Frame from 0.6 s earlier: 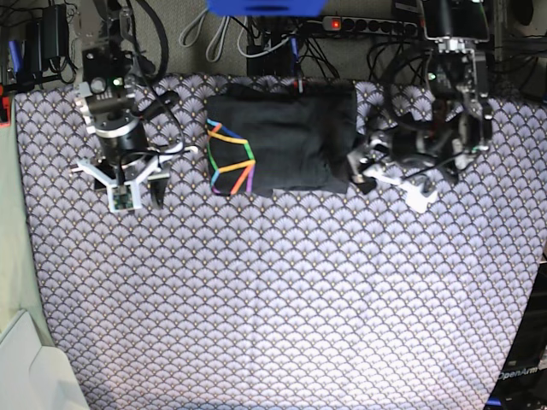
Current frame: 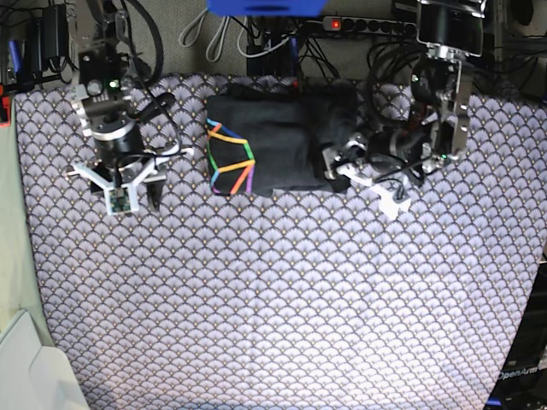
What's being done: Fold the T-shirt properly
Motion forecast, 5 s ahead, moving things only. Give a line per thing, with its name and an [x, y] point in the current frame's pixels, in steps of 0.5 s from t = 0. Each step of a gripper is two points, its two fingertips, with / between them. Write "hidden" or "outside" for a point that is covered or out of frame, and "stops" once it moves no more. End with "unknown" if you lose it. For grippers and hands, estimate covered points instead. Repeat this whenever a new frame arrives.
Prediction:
black T-shirt with colorful lines: [282, 141] [281, 141] [279, 140] [279, 140] [277, 150] [266, 167] [249, 186] [245, 190] [244, 191] [243, 194] [243, 197]
robot's left gripper: [356, 153]/[320, 170] [341, 152]/[307, 167] [330, 144]/[316, 151] [327, 149]/[320, 151] [332, 180]/[323, 178] [298, 217]/[290, 212] [251, 233]/[246, 227] [249, 236]/[244, 230] [247, 236]/[243, 229] [242, 248]/[231, 233] [246, 260]/[228, 232]
robot's right gripper: [157, 207]/[133, 211] [157, 208]/[133, 212] [157, 213]/[133, 217] [154, 213]/[130, 218] [82, 228]/[59, 228] [51, 209]/[30, 207] [47, 197]/[26, 194] stops

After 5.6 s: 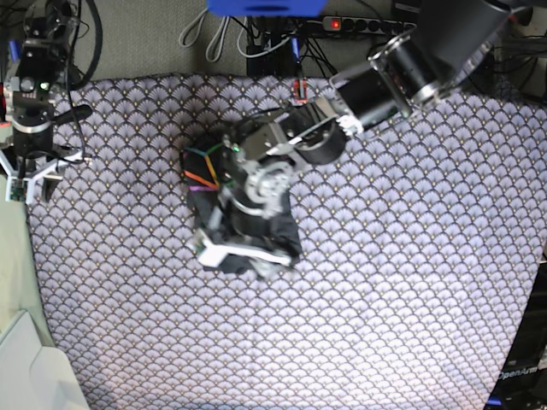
robot's left gripper: [264, 278]/[242, 251] [441, 269]/[435, 270] [522, 136]/[521, 136] [516, 83]/[515, 83] [516, 82]/[515, 82] [451, 52]/[450, 52] [415, 29]/[414, 29] [412, 13]/[411, 13] outside outside [397, 14]/[396, 14]
robot's right gripper: [48, 199]/[27, 196] [95, 199]/[72, 200] [205, 211]/[203, 211] [270, 158]/[268, 159] [271, 147]/[269, 147] [204, 123]/[203, 124] [157, 82]/[155, 82] [130, 33]/[129, 34] outside outside outside

